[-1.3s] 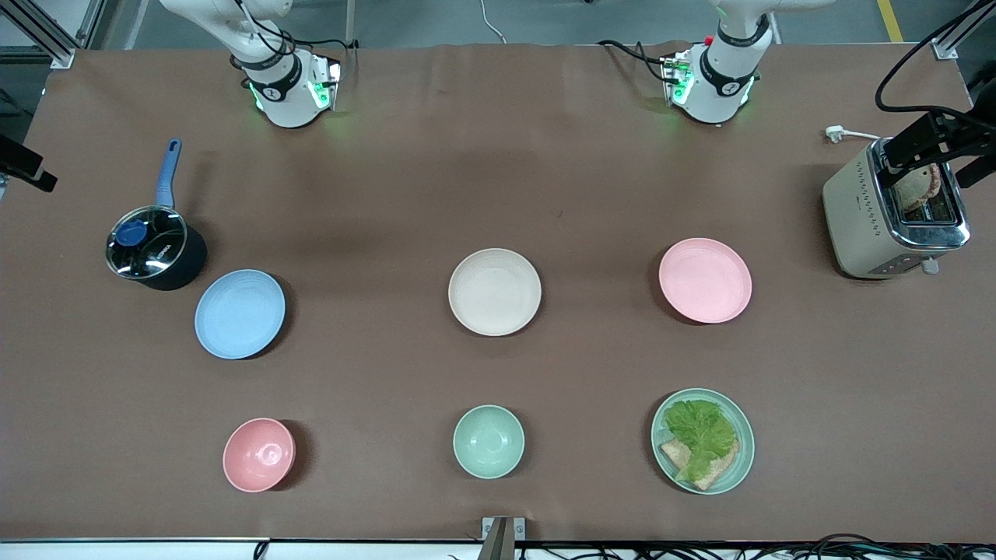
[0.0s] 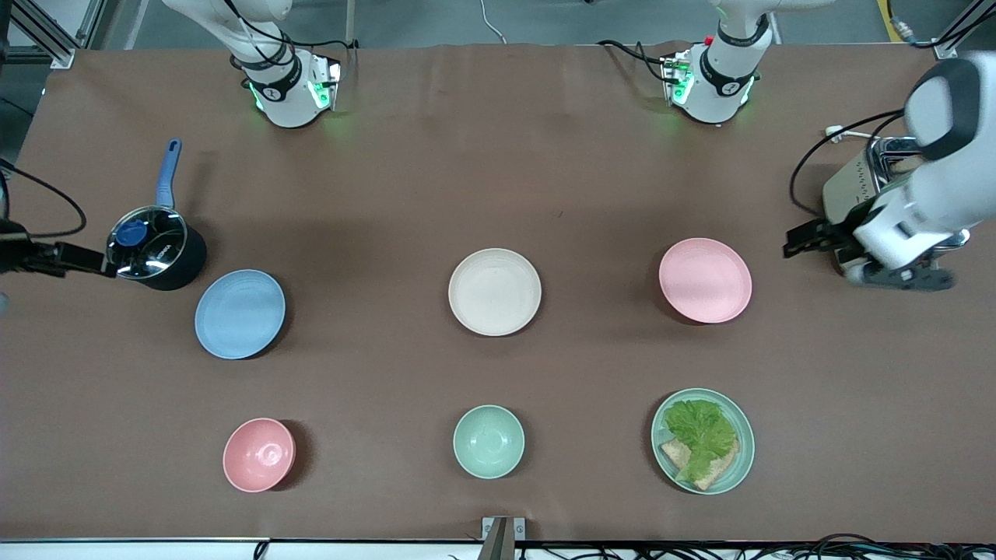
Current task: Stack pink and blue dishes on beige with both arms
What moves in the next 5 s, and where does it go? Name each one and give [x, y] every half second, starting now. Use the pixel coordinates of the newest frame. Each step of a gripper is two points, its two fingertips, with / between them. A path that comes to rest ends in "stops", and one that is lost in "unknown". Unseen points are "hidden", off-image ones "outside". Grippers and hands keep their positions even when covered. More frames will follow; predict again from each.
pink plate: [705, 280] [705, 280] [705, 280] [701, 280] [696, 282] [664, 265] [574, 249] [528, 261] [504, 283] [496, 289] [496, 289]
blue plate: [240, 314] [240, 314] [240, 314] [240, 314] [243, 315] [217, 313] [239, 313] [289, 313] [342, 313] [389, 307] [433, 298]
robot's left gripper: [786, 254]/[835, 259] [743, 275]/[782, 286] [735, 279]/[765, 290] [725, 284]/[742, 290] [731, 289]/[733, 290] [722, 278]/[724, 279] [611, 253]/[613, 254] [554, 272]/[556, 273] [538, 285]/[540, 286] [525, 292]/[538, 294] [564, 267]/[607, 272]
robot's right gripper: [70, 274]/[116, 274] [147, 309]/[179, 303] [179, 311]/[203, 303] [199, 308]/[215, 304] [212, 309]/[214, 308] [182, 309]/[183, 309] [183, 301]/[184, 301] [237, 298]/[239, 299] [292, 299]/[295, 300] [357, 288]/[359, 289] [392, 277]/[395, 277]

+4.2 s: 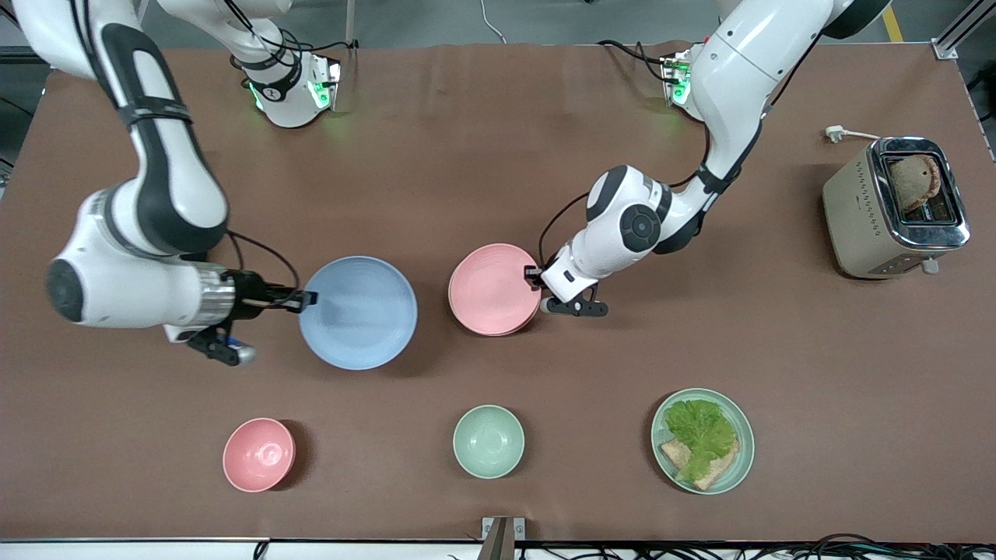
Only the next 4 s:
blue plate: [358, 313] [402, 304] [447, 295] [489, 288] stops
robot's left gripper: [532, 287]/[536, 287] [527, 293]/[550, 296] [597, 265]/[644, 269] [726, 251]/[783, 252] [813, 197]/[879, 199] [875, 168]/[947, 168] [879, 163]/[951, 164] [880, 182]/[952, 183] [872, 181]/[943, 180]
robot's right gripper: [312, 296]/[314, 297] [367, 284]/[369, 284] [411, 274]/[413, 274] [448, 276]/[450, 276] [453, 271]/[457, 272] [434, 275]/[459, 278] [267, 277]/[313, 286] [82, 254]/[135, 267] outside/[36, 196]

